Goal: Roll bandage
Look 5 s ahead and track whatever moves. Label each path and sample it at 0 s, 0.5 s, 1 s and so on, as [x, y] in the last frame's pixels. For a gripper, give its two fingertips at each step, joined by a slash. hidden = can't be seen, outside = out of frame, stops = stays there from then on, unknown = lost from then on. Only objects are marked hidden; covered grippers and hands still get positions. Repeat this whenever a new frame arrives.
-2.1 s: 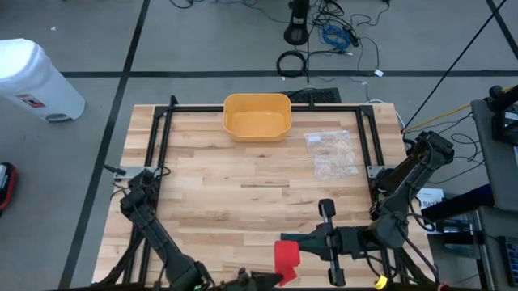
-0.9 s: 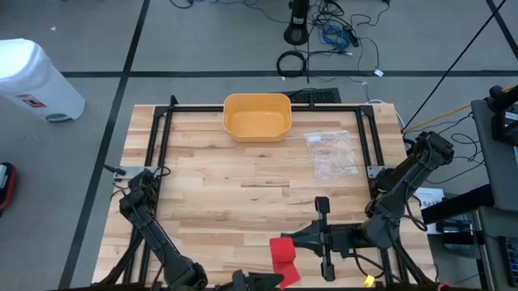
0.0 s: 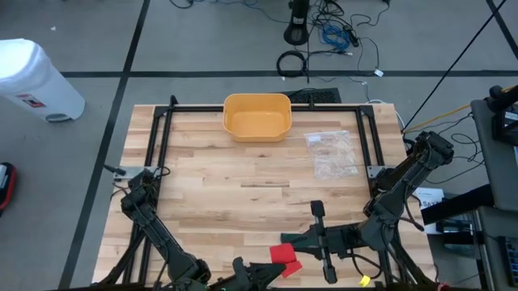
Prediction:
red bandage: [285, 259] [284, 259] [283, 258] [283, 257] [283, 257] [283, 257] [283, 259] [289, 273] [290, 277] stops
robot's left gripper: [286, 265]/[286, 265] [284, 267]/[284, 267] [283, 264]/[283, 264] [284, 260]/[284, 260] [282, 261]/[282, 262] [281, 259]/[282, 263] [277, 255]/[279, 259] [276, 263]/[275, 263] [276, 264]/[274, 262] [285, 250]/[282, 247] [282, 264]/[279, 260]
robot's right gripper: [288, 249]/[287, 246] [288, 250]/[287, 246] [287, 247]/[287, 244] [288, 249]/[288, 245] [291, 253]/[290, 249] [291, 253]/[290, 249] [291, 253]/[290, 249] [294, 264]/[293, 260] [296, 270]/[295, 266] stops

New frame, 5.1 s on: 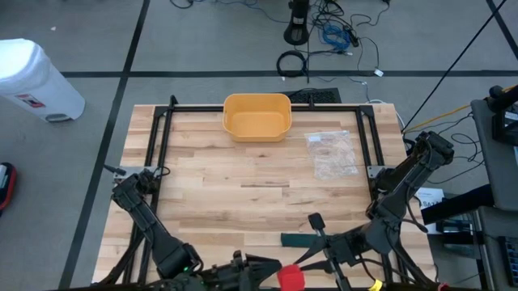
robot's left gripper: [282, 266]/[280, 263] [284, 272]/[282, 268] [284, 279]/[283, 275] [284, 277]/[282, 273] [285, 280]/[283, 276] [285, 283]/[284, 280] [286, 286]/[284, 283] [290, 278]/[288, 275] [290, 277]/[288, 275] [288, 276]/[288, 276] [284, 276]/[284, 275]

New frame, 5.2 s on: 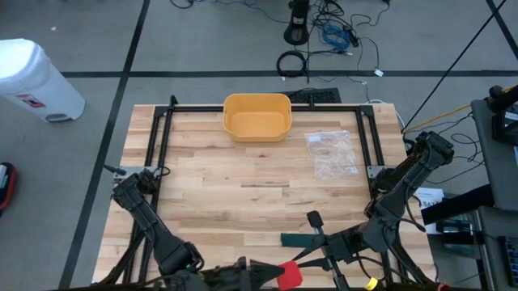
robot's left gripper: [285, 268]/[285, 268] [284, 264]/[284, 264] [282, 269]/[281, 269] [276, 269]/[275, 268] [277, 280]/[277, 279] [294, 275]/[294, 276] [292, 257]/[291, 258] [295, 273]/[294, 273] [293, 265]/[292, 266] [271, 259]/[271, 262] [255, 261]/[256, 265]

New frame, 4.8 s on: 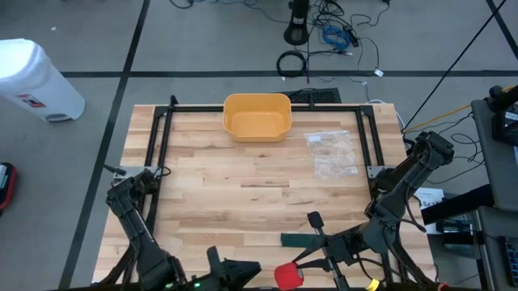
red bandage: [289, 276] [289, 276] [289, 276] [287, 273] [284, 270] [282, 270] [279, 271] [278, 266] [281, 250] [280, 237] [275, 228]
robot's left gripper: [259, 265]/[260, 268] [258, 258]/[260, 267] [270, 258]/[274, 278] [277, 253]/[281, 273] [278, 255]/[281, 267] [278, 260]/[279, 264] [276, 262]/[277, 265] [274, 257]/[275, 260] [277, 238]/[278, 241] [272, 227]/[274, 229] [269, 219]/[271, 222]
robot's right gripper: [294, 267]/[292, 263] [294, 267]/[293, 263] [294, 267]/[293, 263] [293, 265]/[292, 262] [290, 260]/[288, 256] [290, 262]/[288, 256] [302, 235]/[301, 224] [328, 176]/[330, 166] [334, 146]/[339, 137] [324, 117]/[328, 106] [312, 117]/[314, 109]

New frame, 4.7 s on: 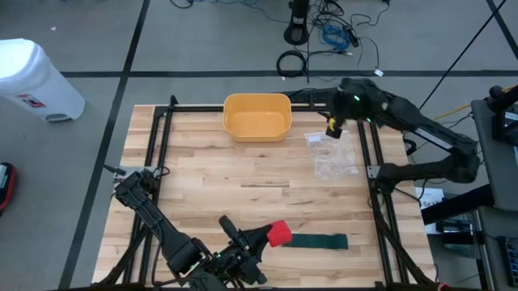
red bandage: [278, 233] [271, 218] [260, 201] [251, 199] [245, 200] [241, 200] [240, 202] stops
robot's left gripper: [273, 225]/[274, 228] [266, 211]/[268, 214] [255, 189]/[257, 192] [245, 193]/[246, 195] [240, 197]/[241, 199] [235, 197]/[236, 199] [233, 197]/[238, 204] [228, 194]/[234, 205] [230, 180]/[237, 193] [238, 170]/[245, 183] [239, 171]/[245, 185]
robot's right gripper: [317, 112]/[320, 102] [309, 127]/[310, 119] [309, 137]/[309, 130] [306, 140]/[307, 132] [305, 142]/[307, 134] [304, 141]/[305, 132] [308, 144]/[309, 135] [312, 147]/[314, 138] [321, 140]/[322, 132] [336, 127]/[339, 119] [338, 140]/[343, 133]

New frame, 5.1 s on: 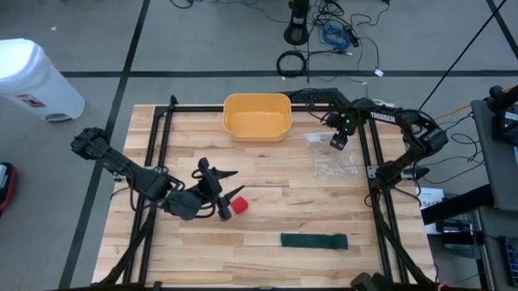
clear plastic bag: [332, 154] [332, 154] [333, 155] [329, 160] [326, 163] [325, 164] [324, 165] [316, 170] [313, 172] [308, 172] [299, 171]
robot's right gripper: [337, 141]/[342, 134] [328, 142]/[332, 135] [324, 147]/[328, 140] [318, 155]/[322, 148] [315, 150]/[319, 142] [333, 140]/[337, 133] [335, 147]/[341, 141] [332, 153]/[338, 148] [330, 157]/[335, 152] [331, 157]/[331, 156] [326, 159]/[326, 159]

